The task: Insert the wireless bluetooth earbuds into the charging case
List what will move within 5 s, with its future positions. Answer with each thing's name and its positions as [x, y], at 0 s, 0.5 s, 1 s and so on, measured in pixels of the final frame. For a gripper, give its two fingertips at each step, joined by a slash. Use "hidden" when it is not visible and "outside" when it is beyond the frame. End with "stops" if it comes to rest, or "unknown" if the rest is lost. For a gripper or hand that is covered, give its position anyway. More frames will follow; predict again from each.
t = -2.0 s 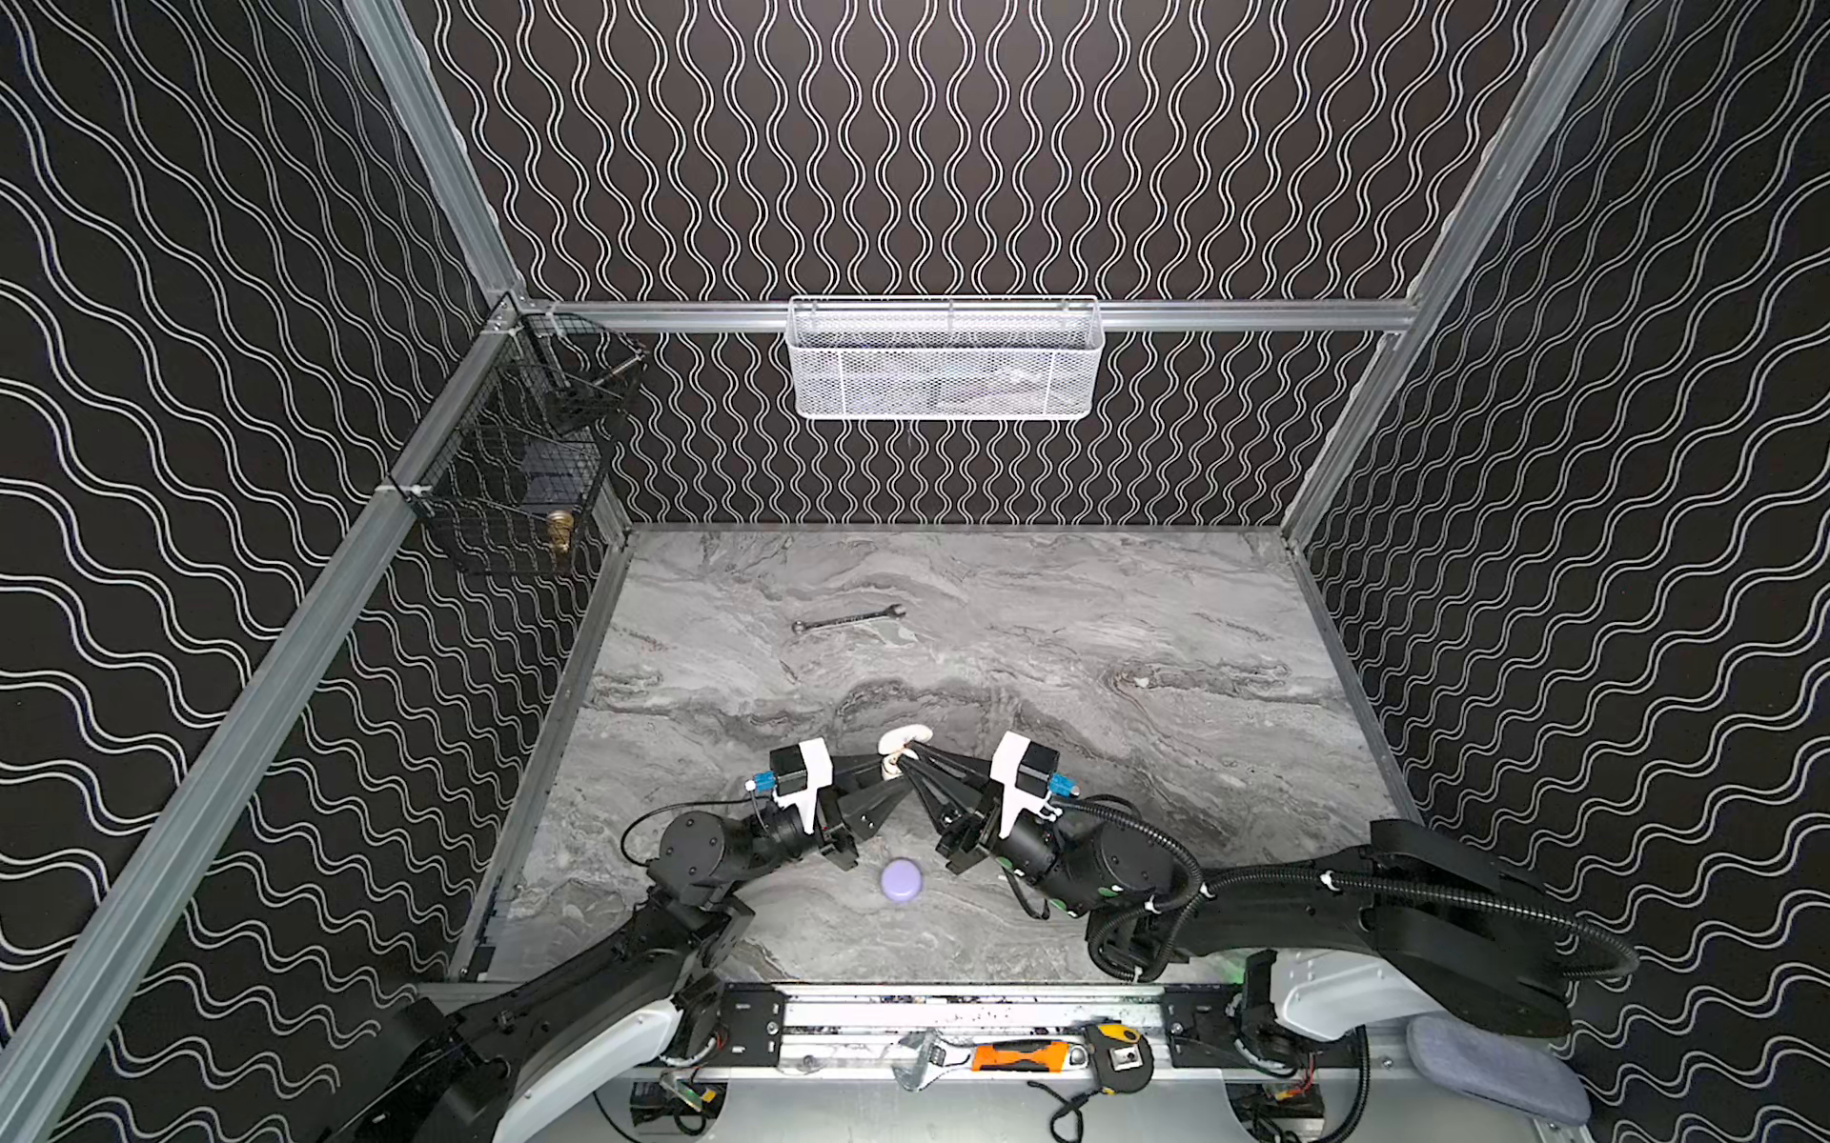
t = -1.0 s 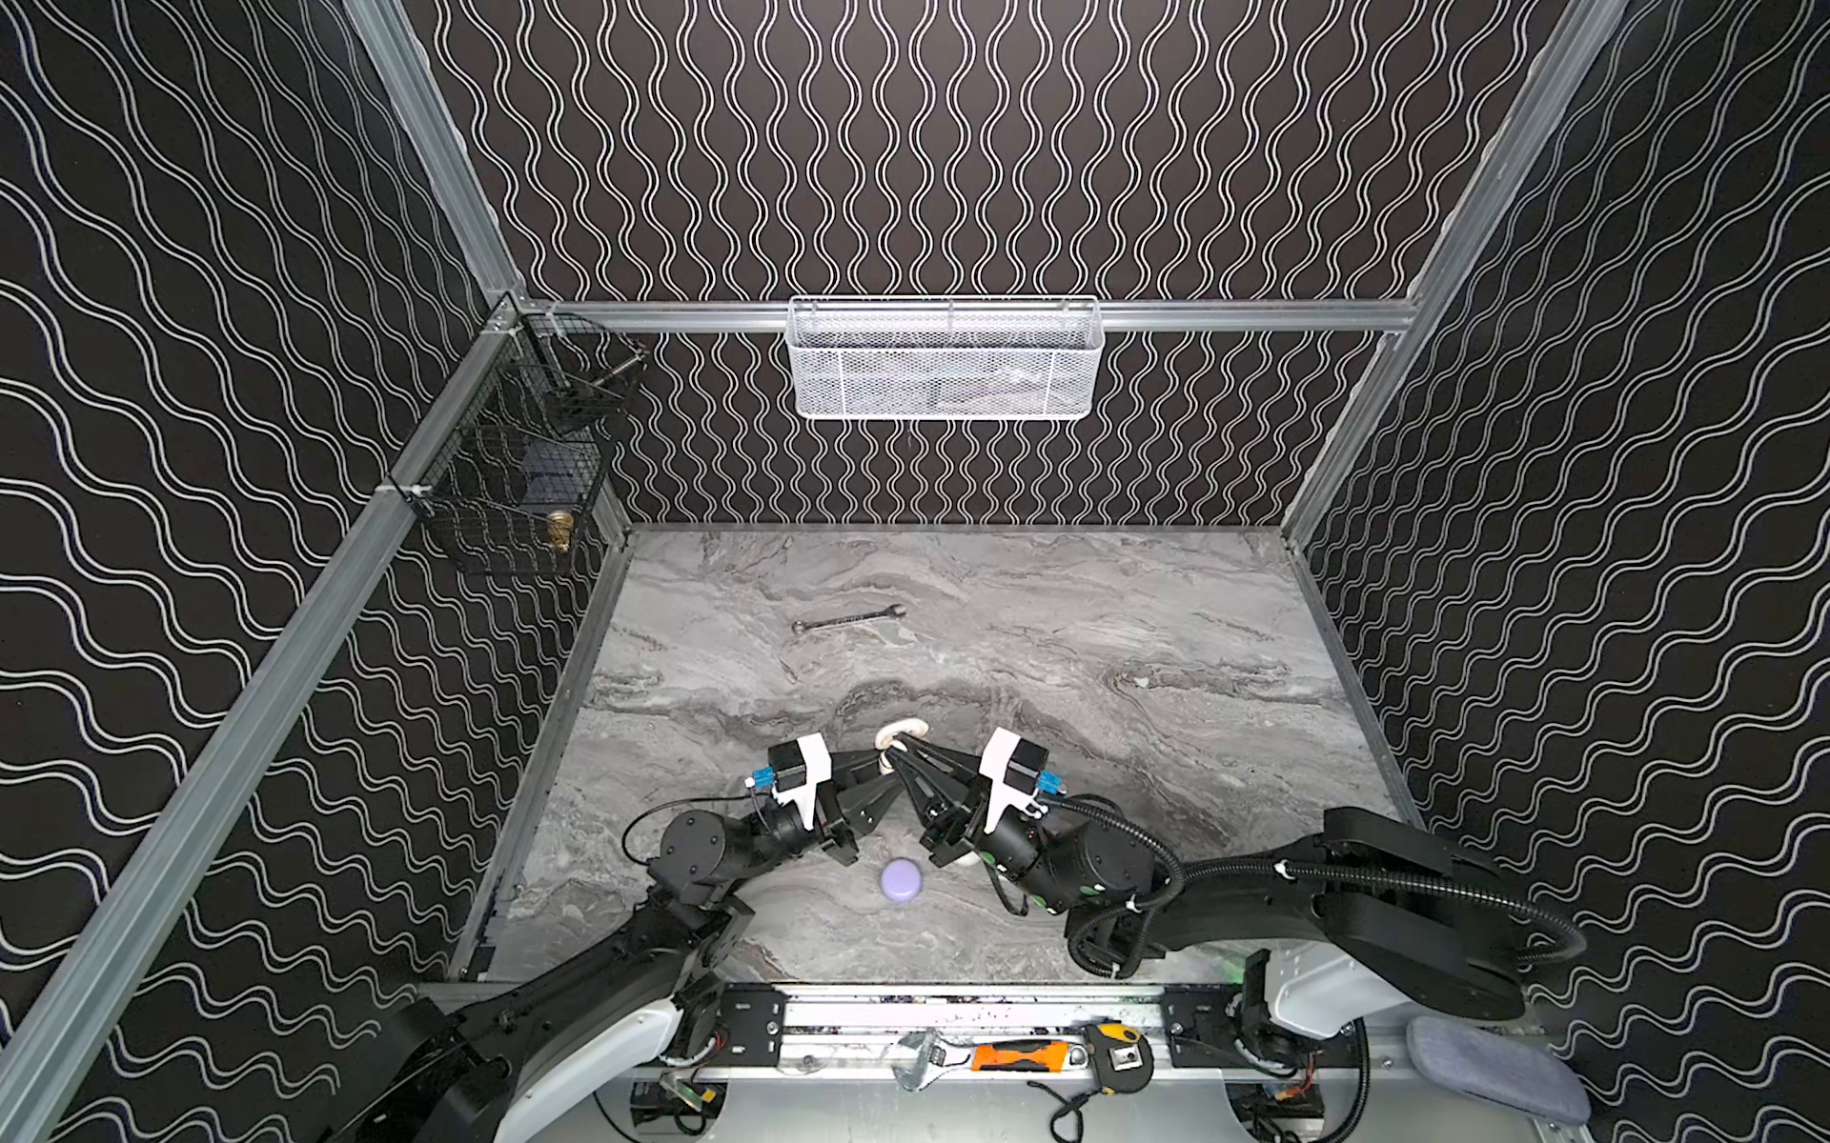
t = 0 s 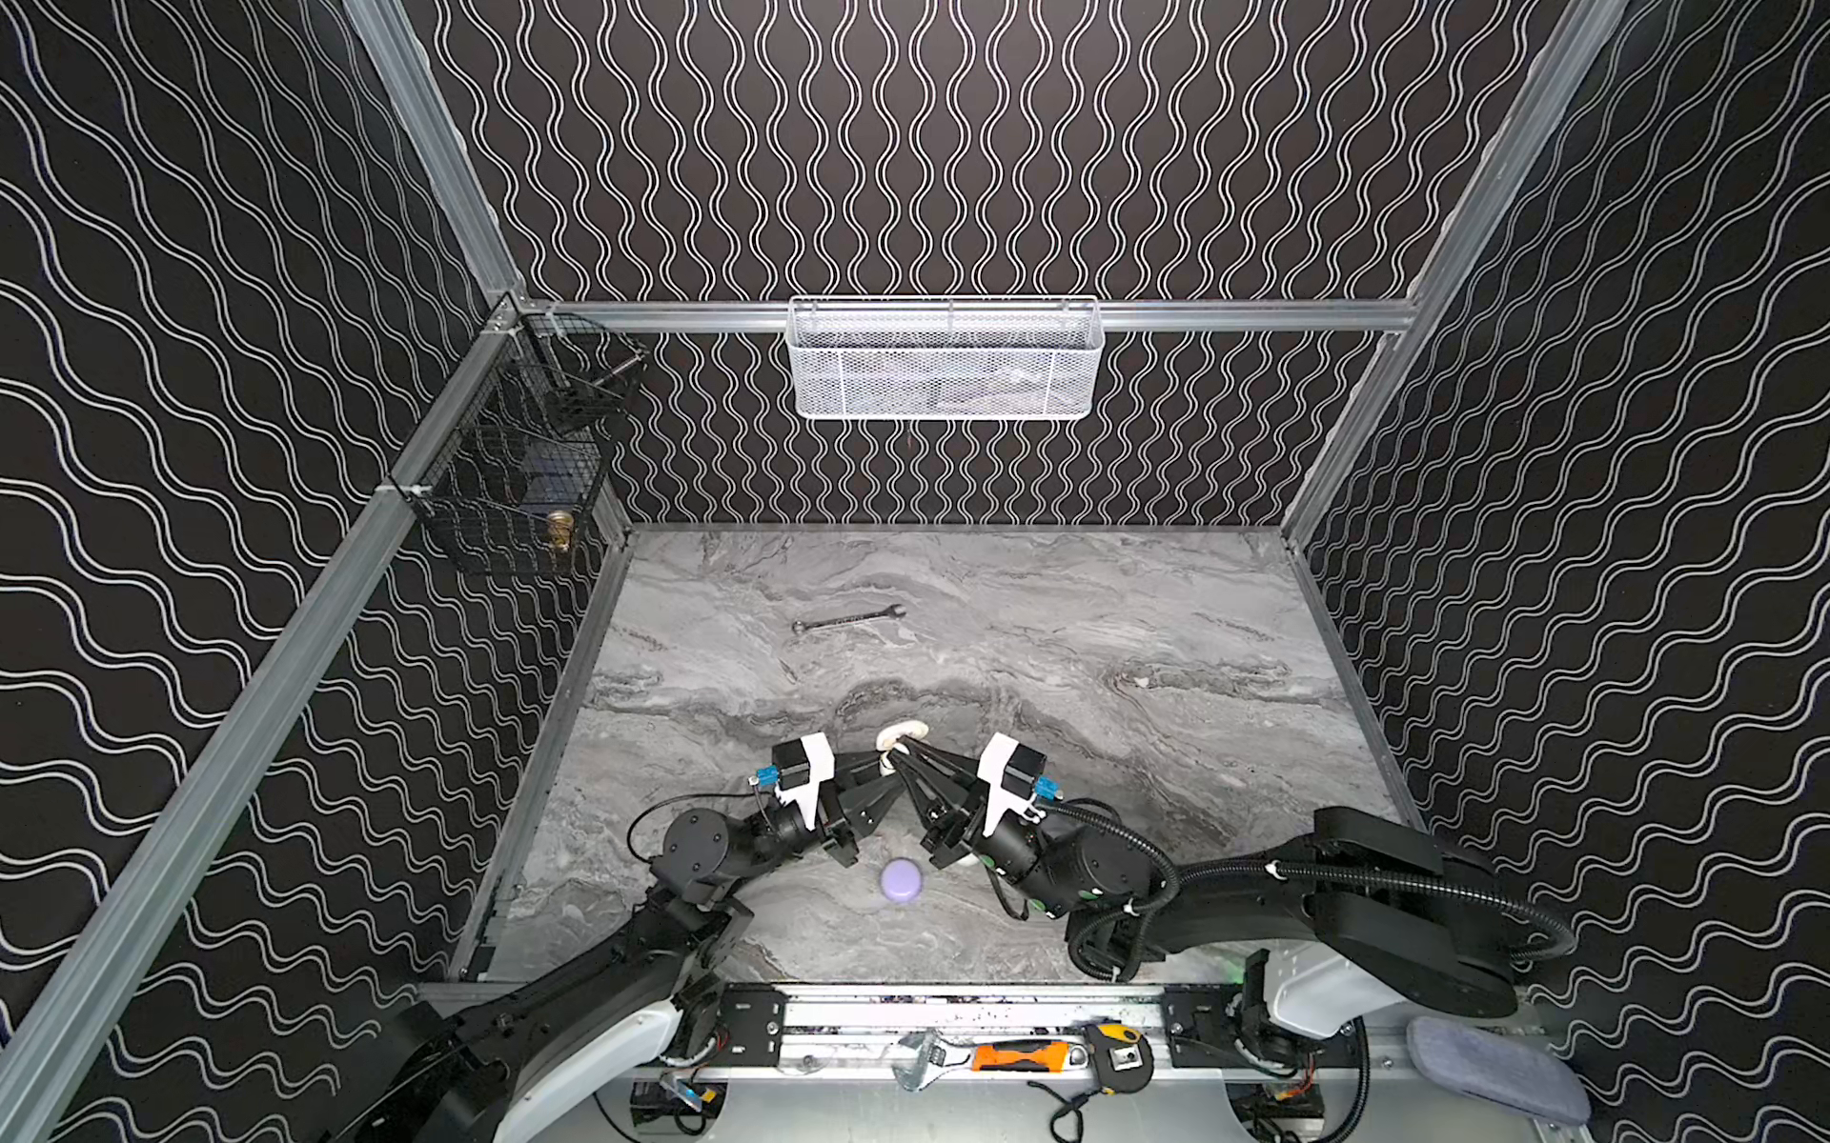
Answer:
robot's right gripper: [895, 753]/[901, 745] [890, 754]/[895, 747] [893, 769]/[898, 761] [898, 776]/[903, 768] [896, 789]/[913, 762] [906, 775]/[925, 750] [913, 750]/[924, 740] [948, 736]/[960, 727] [1015, 819]/[1028, 818] [1009, 881]/[1028, 879] [1025, 893]/[1025, 893]

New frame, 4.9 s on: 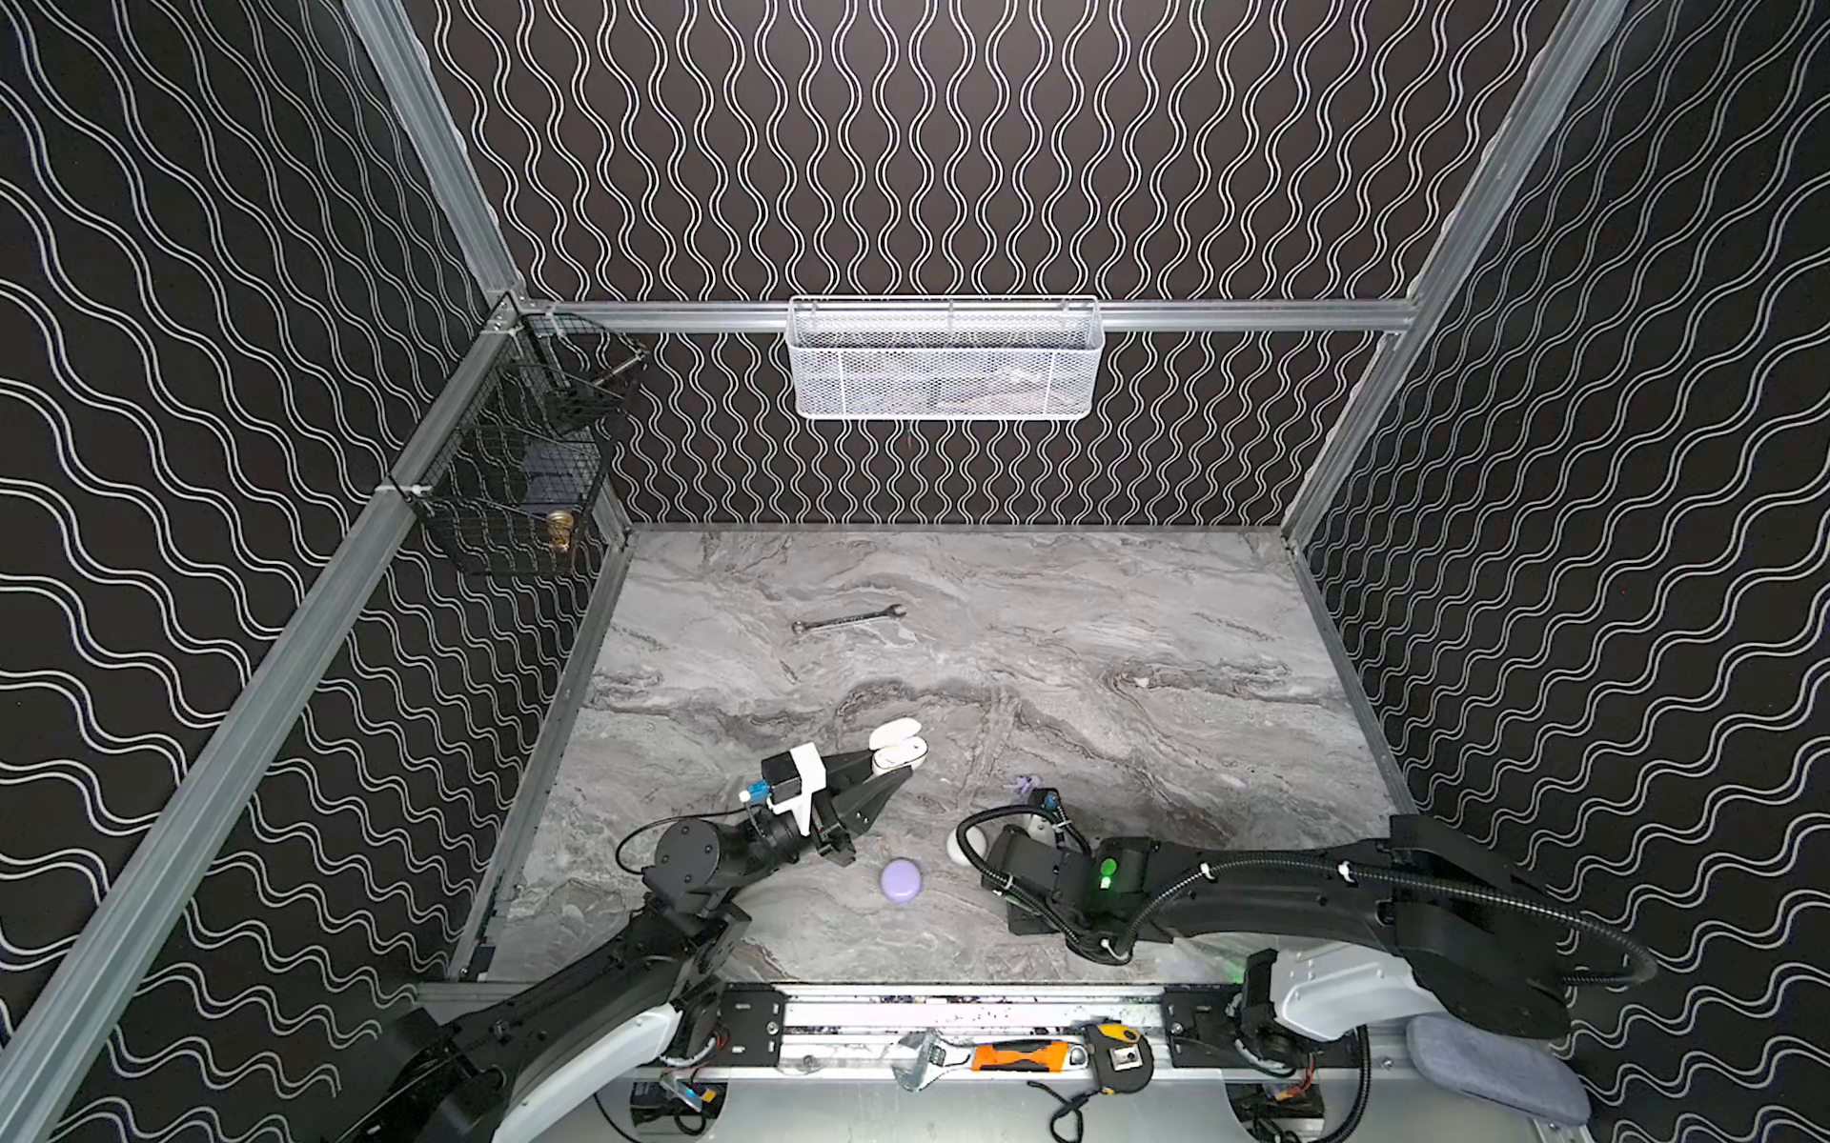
robot's right gripper: [1027, 893]/[1027, 893] [1009, 865]/[1009, 865] [1003, 833]/[1003, 833] [997, 835]/[1019, 833] [979, 839]/[1011, 834] [988, 835]/[1006, 832] [984, 836]/[1002, 832] [983, 834]/[994, 832] [978, 763]/[990, 761] [974, 744]/[986, 738] [914, 774]/[926, 764]

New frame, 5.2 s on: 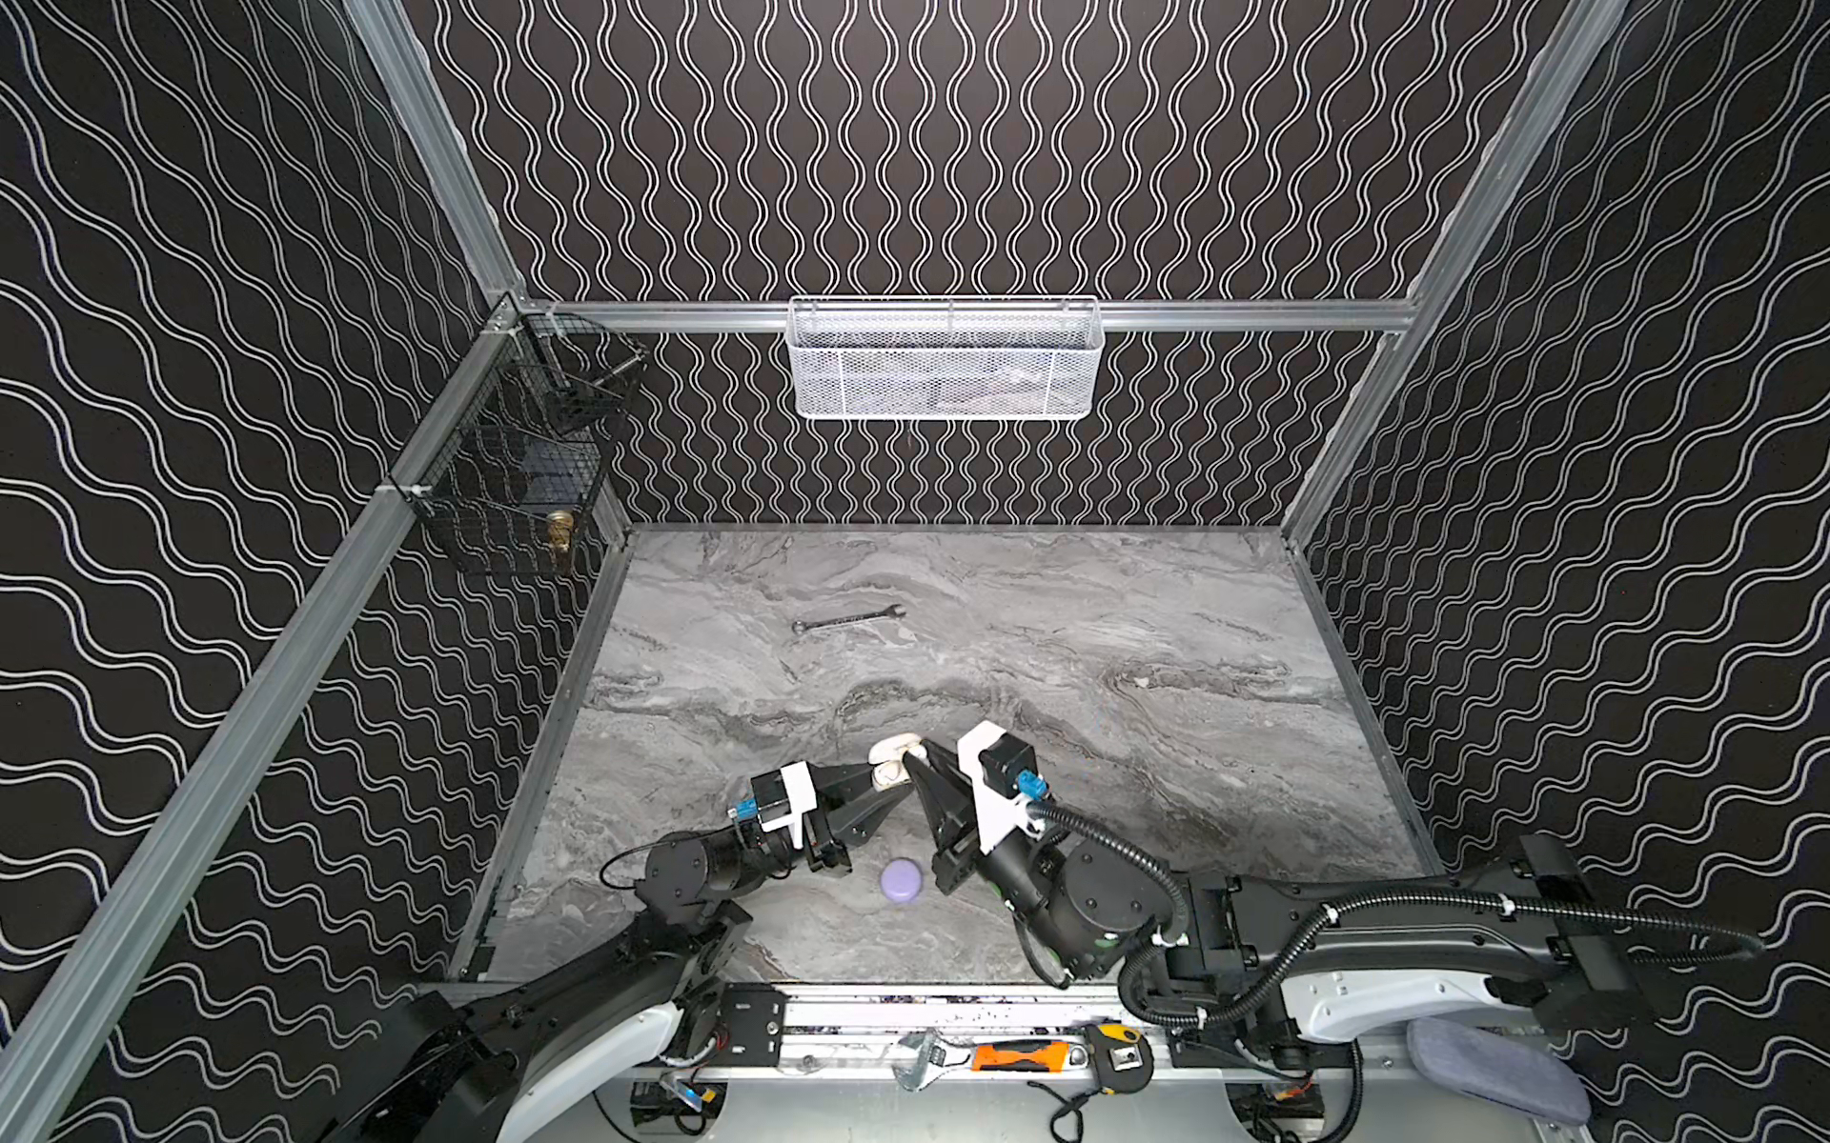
robot's right gripper: [911, 755]/[923, 746] [909, 741]/[921, 732] [903, 734]/[914, 726] [908, 736]/[919, 728] [911, 748]/[922, 739] [909, 757]/[921, 746] [901, 767]/[924, 746] [936, 721]/[963, 699] [920, 679]/[942, 667] [904, 731]/[918, 714] [913, 743]/[924, 723]

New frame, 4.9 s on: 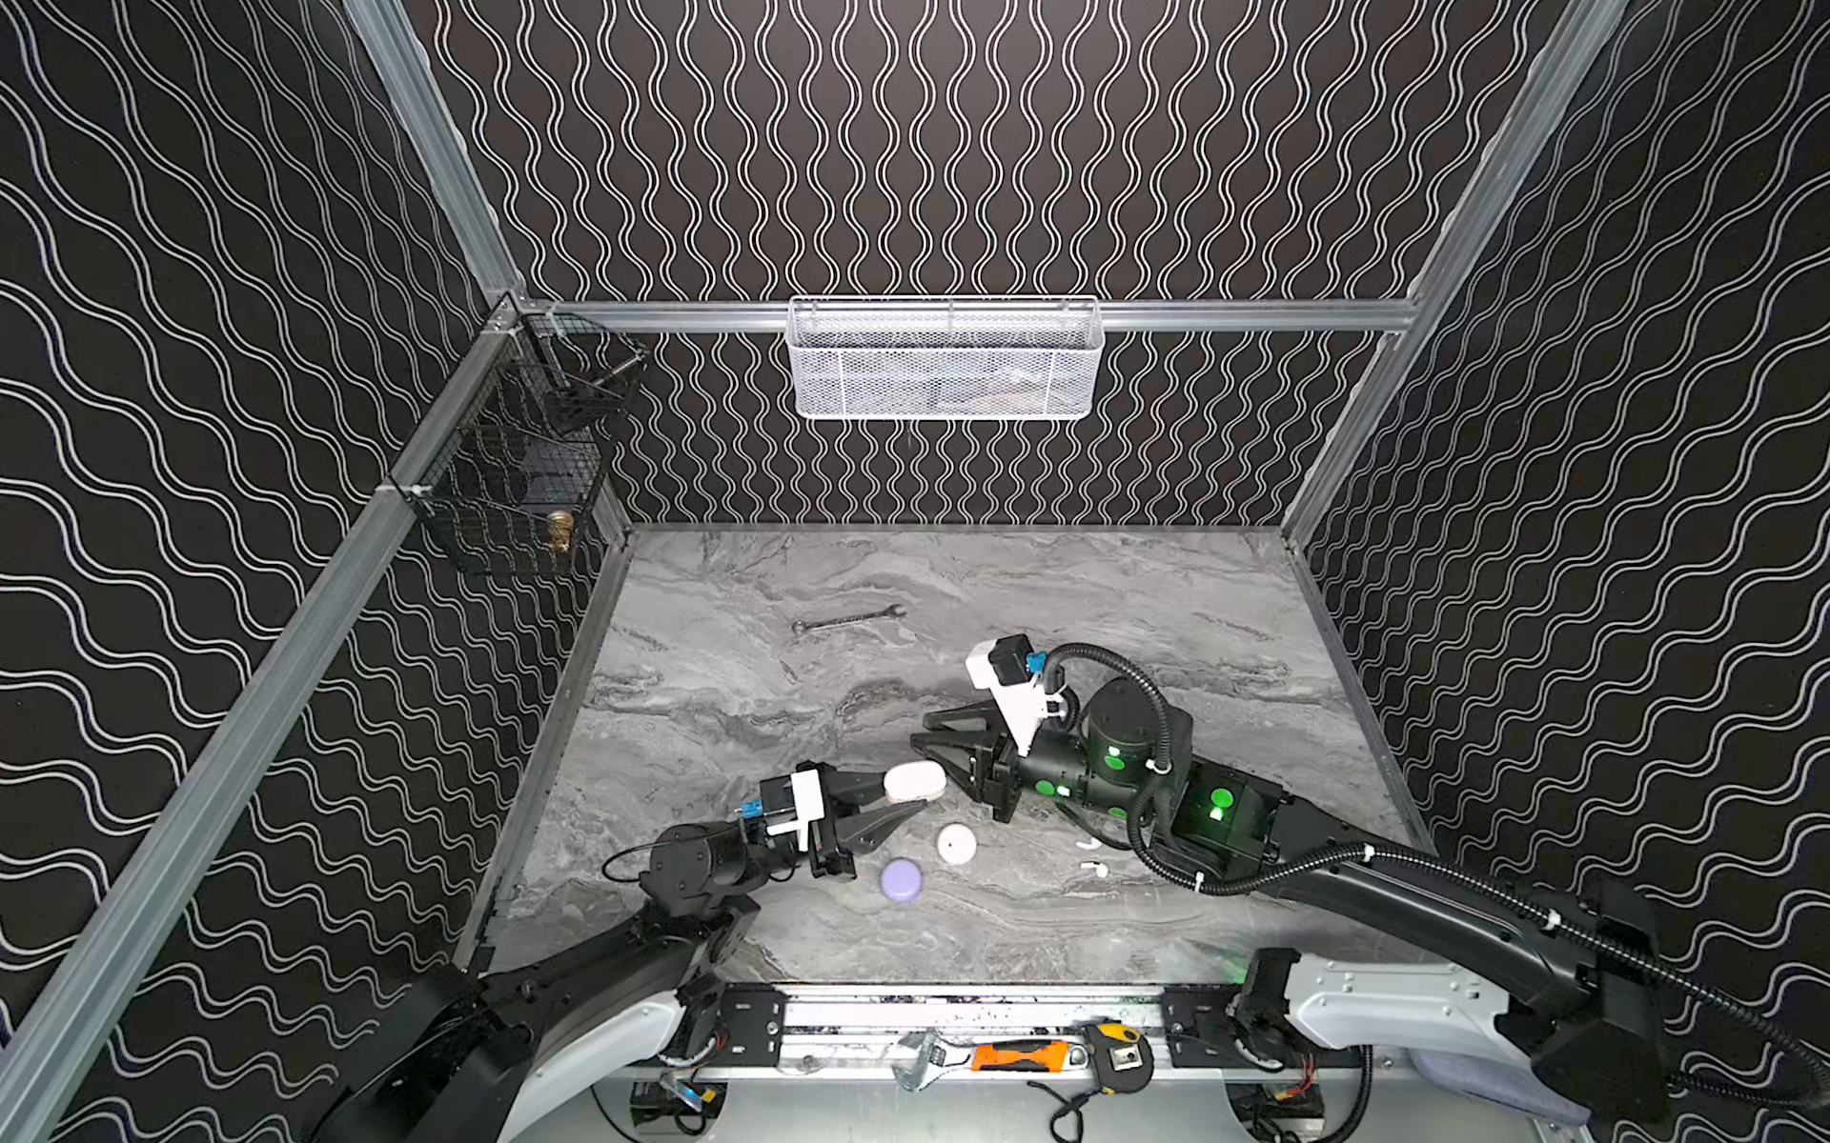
beige charging case: [915, 780] [915, 773] [915, 755] [889, 697] [844, 707] hidden hidden [832, 734] stops
robot's left gripper: [917, 776]/[921, 794] [918, 764]/[924, 781] [916, 751]/[923, 766] [887, 696]/[897, 703] [838, 705]/[848, 702] [834, 735]/[843, 730] [811, 741]/[843, 721] [780, 729]/[823, 708] stops
robot's right gripper: [912, 743]/[923, 724] [927, 709]/[941, 691] [911, 726]/[925, 712] [968, 741]/[994, 726] [973, 804]/[1017, 776] [961, 854]/[1006, 821] [942, 876]/[989, 838] [952, 879]/[996, 843] [954, 853]/[989, 830] [953, 845]/[990, 821] [946, 840]/[984, 817]

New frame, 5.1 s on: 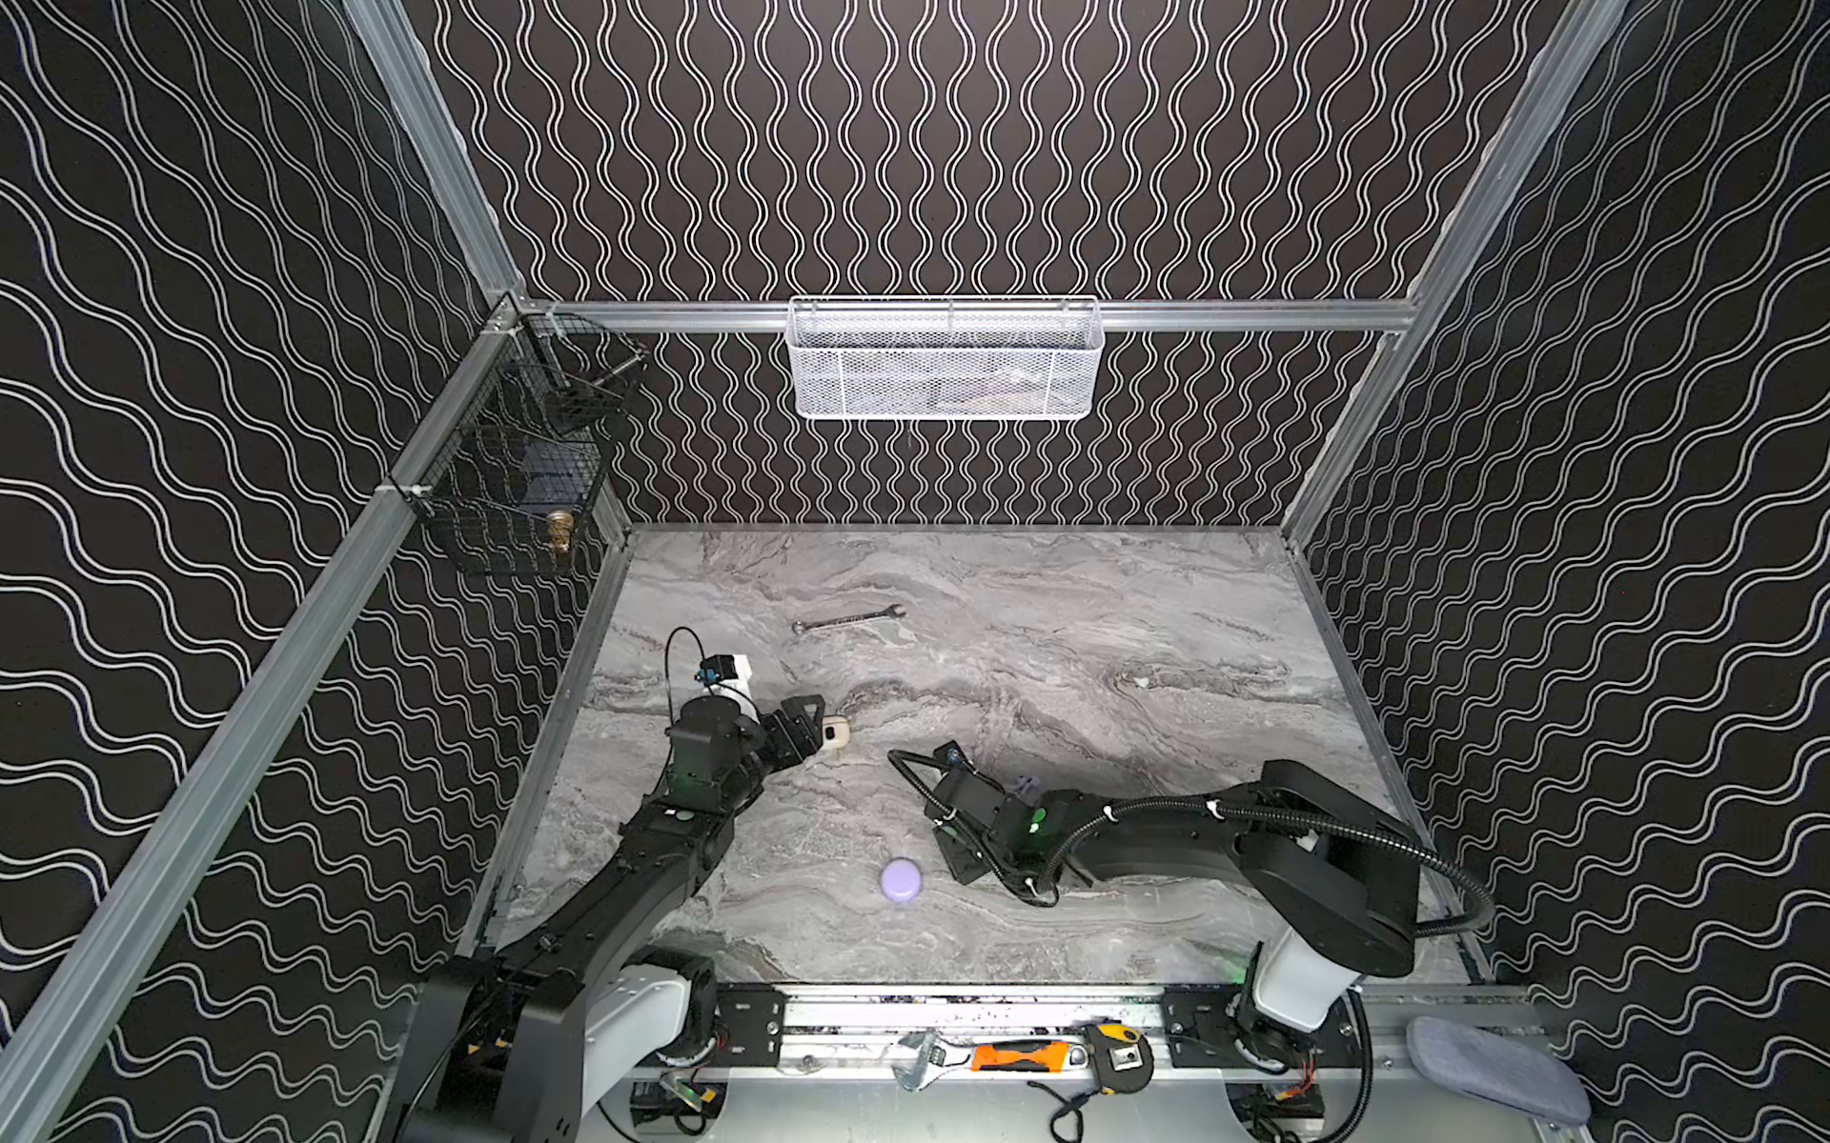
round white charging case: hidden [958, 806] [955, 717] [917, 715] [898, 737] [889, 734] [898, 734] [907, 734] [904, 738] [898, 751] [909, 761]
robot's left gripper: [778, 716]/[820, 699] [804, 708]/[838, 699] [831, 662]/[859, 674] [852, 733]/[873, 749] [877, 730]/[893, 745] [895, 736]/[910, 746] [900, 736]/[917, 751] [908, 736]/[915, 741] [902, 723]/[909, 729] [896, 759]/[903, 770] [910, 758]/[915, 771]
robot's right gripper: [946, 838]/[979, 818] [947, 815]/[975, 797] [940, 733]/[969, 704] [907, 728]/[932, 692] [887, 758]/[909, 719] [880, 749]/[902, 712] [886, 746]/[909, 709] [896, 745]/[919, 709] [914, 770]/[960, 702] [964, 733]/[1008, 669] [945, 728]/[977, 668]

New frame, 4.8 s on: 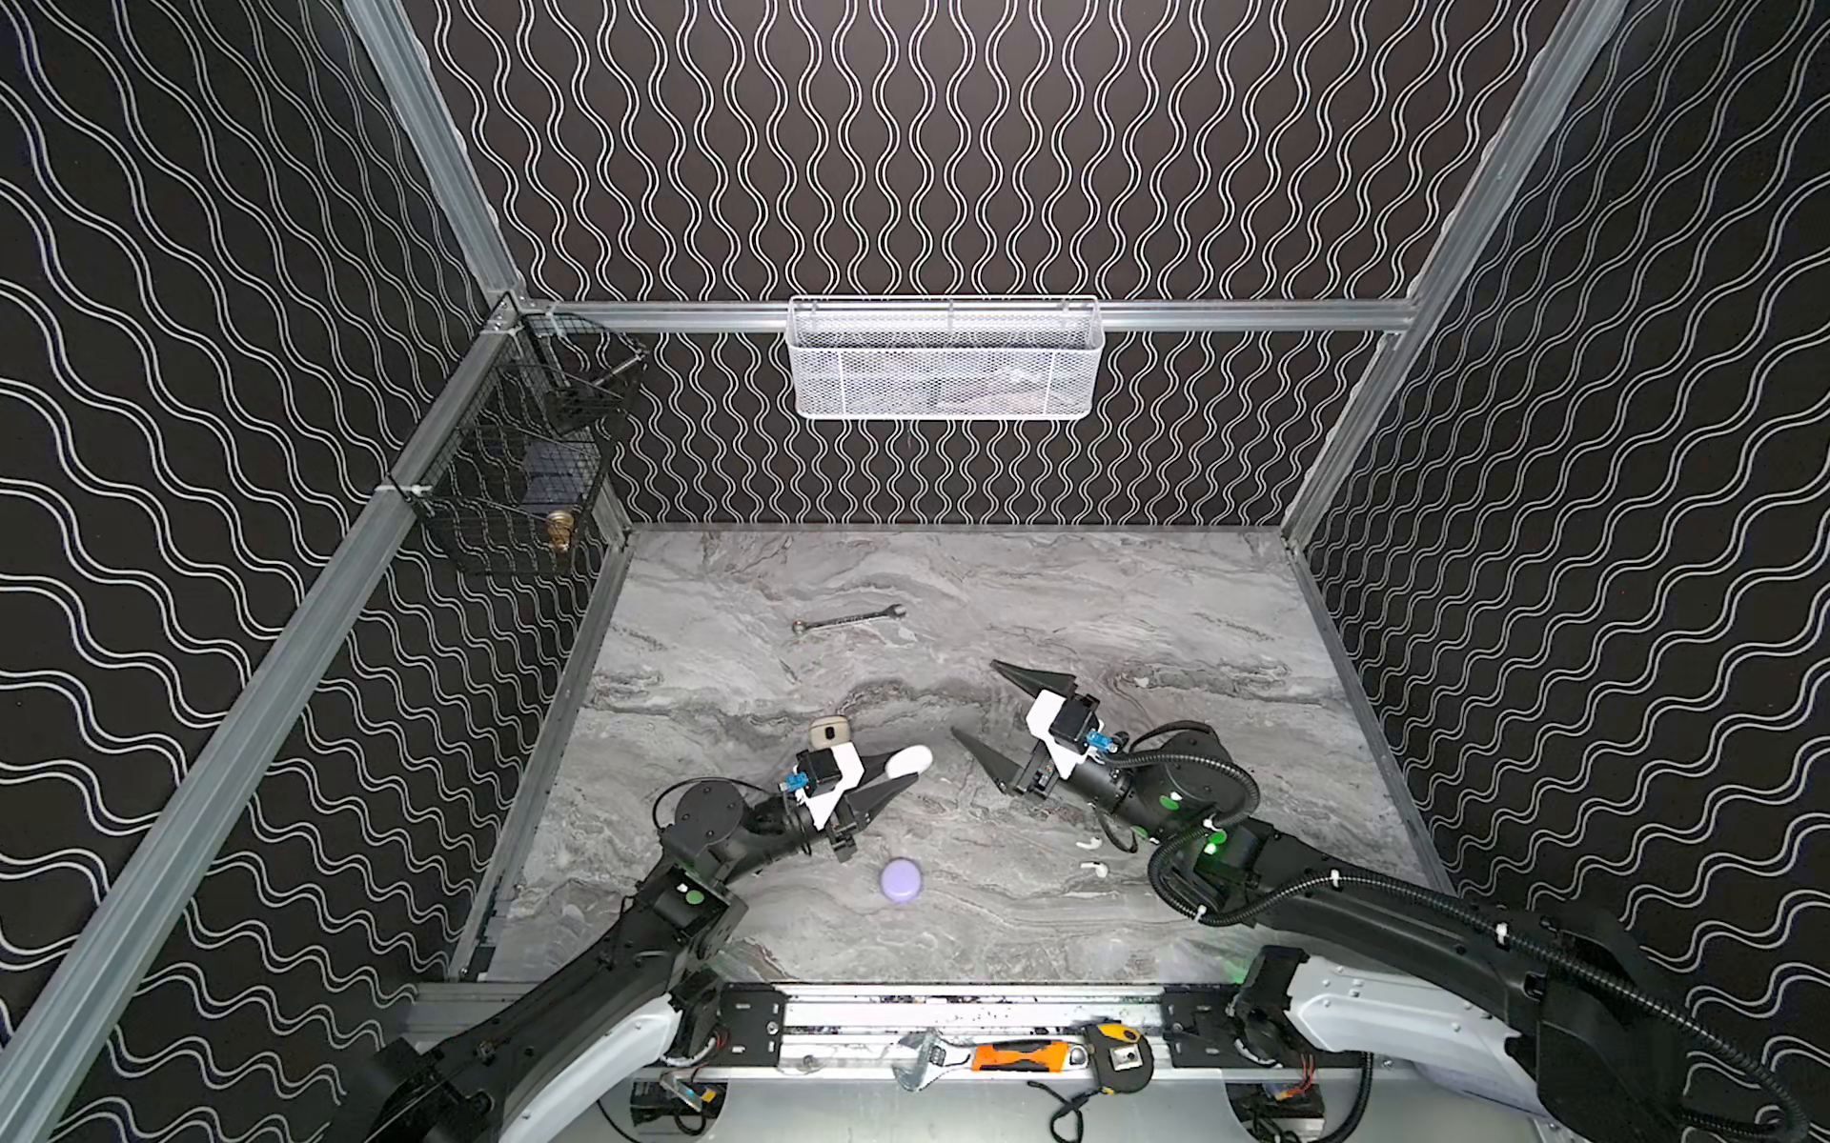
round white charging case: [906, 763] [913, 761] [916, 764] [921, 769] [909, 720] stops
robot's right gripper: [957, 725]/[994, 665] [937, 757]/[961, 693] [926, 757]/[944, 697] [926, 723]/[952, 672] [962, 597]/[999, 582] [1053, 760]/[1084, 763] [1059, 817]/[1095, 819] [1078, 835]/[1114, 840] [1067, 834]/[1102, 838] [1043, 813]/[1074, 814] [1059, 825]/[1091, 827]

